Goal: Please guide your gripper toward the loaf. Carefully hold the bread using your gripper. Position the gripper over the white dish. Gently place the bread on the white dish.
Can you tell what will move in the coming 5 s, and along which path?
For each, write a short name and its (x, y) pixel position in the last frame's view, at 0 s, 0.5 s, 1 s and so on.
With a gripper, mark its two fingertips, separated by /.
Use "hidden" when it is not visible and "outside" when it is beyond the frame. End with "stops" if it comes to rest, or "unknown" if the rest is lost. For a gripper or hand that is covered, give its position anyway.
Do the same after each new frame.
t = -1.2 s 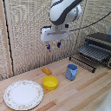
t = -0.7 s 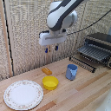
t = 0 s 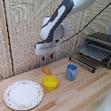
small orange bread loaf: (47, 71) (47, 71) (47, 71) (47, 71) (47, 71) (45, 65) (42, 54) (37, 51) (28, 62) (25, 76) (25, 87)
gripper: (52, 58)/(44, 60) (51, 63)/(43, 66) (51, 68)/(44, 70) (52, 70)/(44, 73) (50, 71)/(44, 73) (47, 66)/(42, 67) (45, 54)/(40, 55) (40, 47)/(34, 49) (31, 58)/(23, 60) (26, 75)/(18, 78) (27, 87)/(19, 90)

